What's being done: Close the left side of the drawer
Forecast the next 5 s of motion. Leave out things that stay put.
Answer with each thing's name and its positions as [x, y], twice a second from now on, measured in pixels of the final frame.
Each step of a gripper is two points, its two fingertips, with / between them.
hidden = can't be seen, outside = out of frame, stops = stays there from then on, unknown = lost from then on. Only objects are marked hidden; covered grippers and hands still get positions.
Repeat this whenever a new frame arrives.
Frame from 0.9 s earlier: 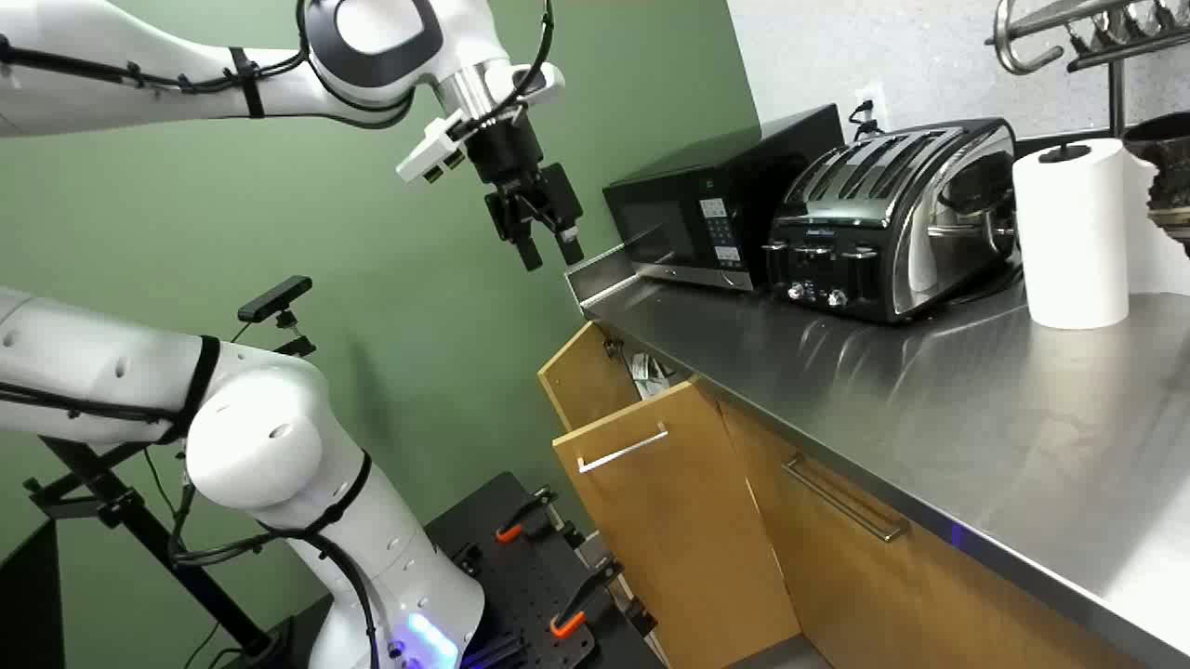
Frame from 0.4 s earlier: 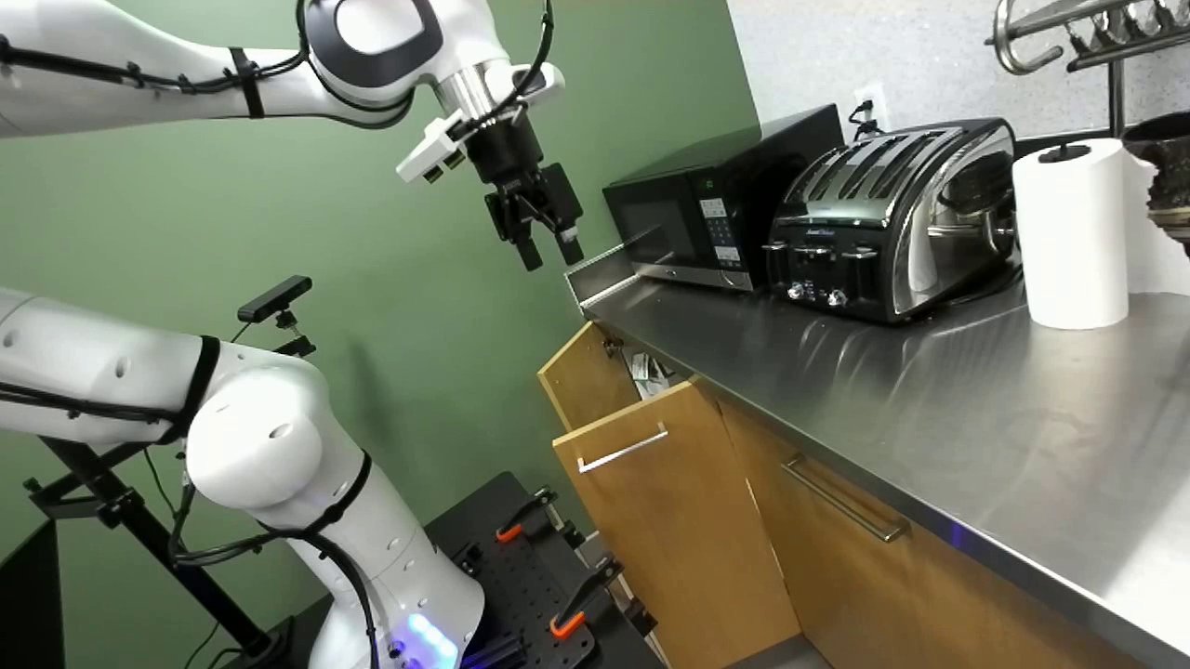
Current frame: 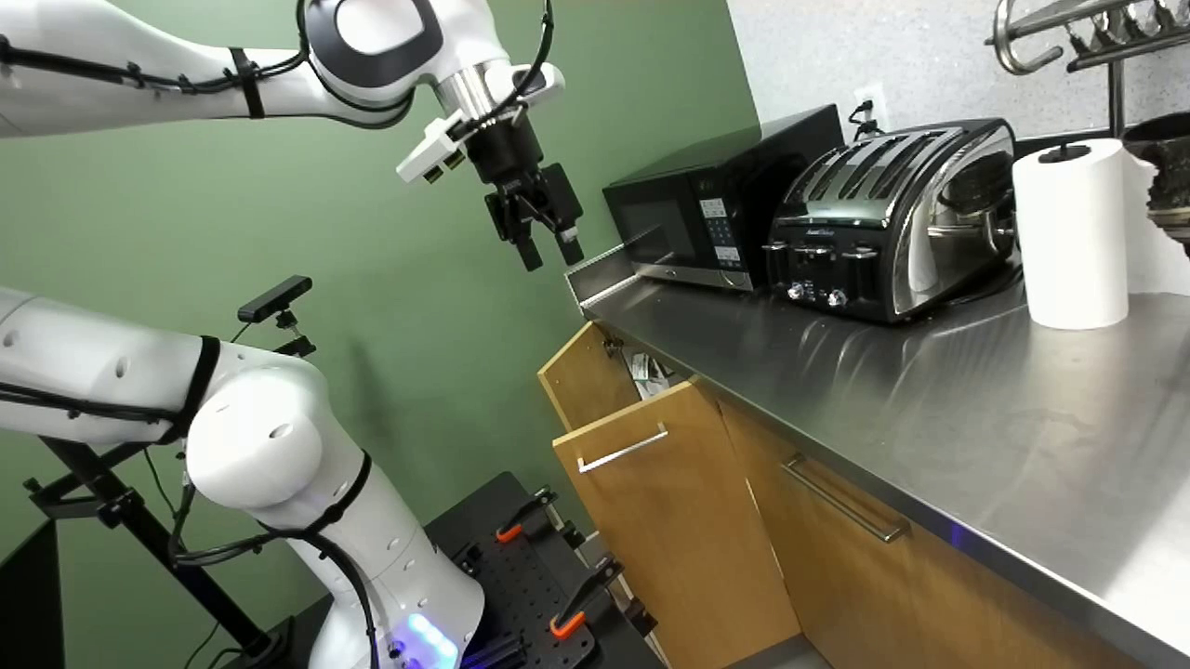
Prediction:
gripper: [577, 260]/[538, 267] [575, 262]/[536, 268] [529, 290]/[489, 302] [505, 322]/[465, 339] [507, 319]/[467, 337] [530, 302]/[492, 324] [536, 311]/[505, 331] [534, 321]/[506, 339] [539, 321]/[514, 341] [539, 340]/[529, 348] [536, 357]/[536, 357]

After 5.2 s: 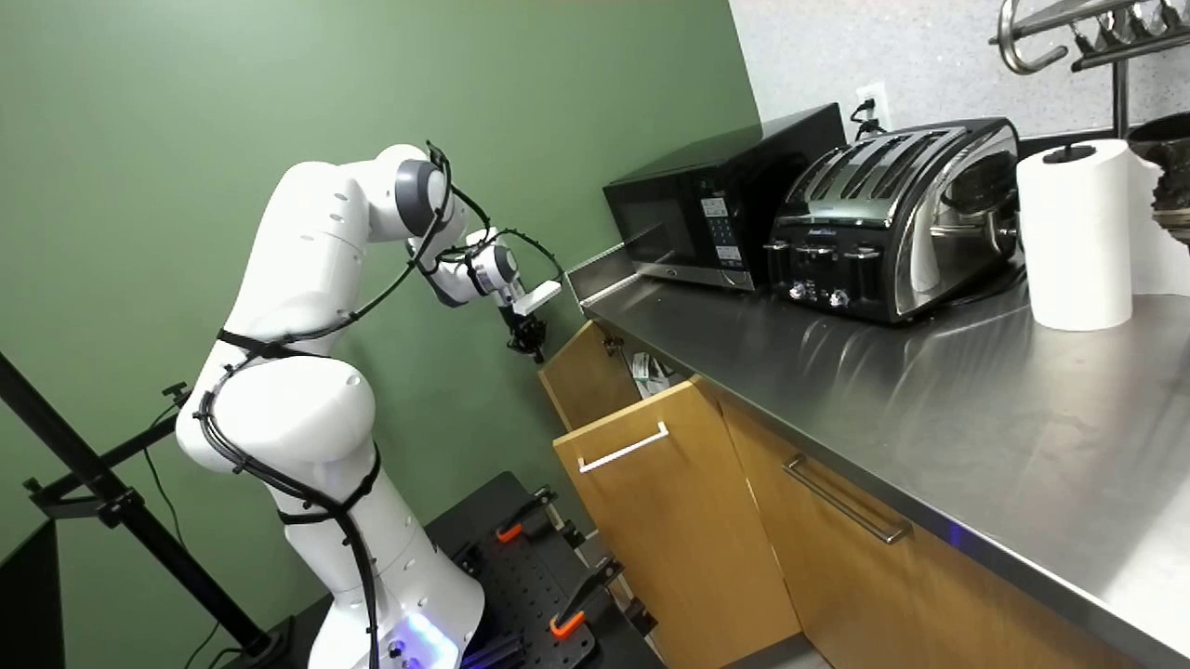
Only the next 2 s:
wooden cabinet door: [608, 435] [613, 435] [627, 432] [642, 428] [653, 426]
gripper: [540, 362]/[540, 362] [551, 367]/[551, 367] [578, 365]/[578, 365] [601, 361]/[601, 361] [615, 350]/[615, 350]

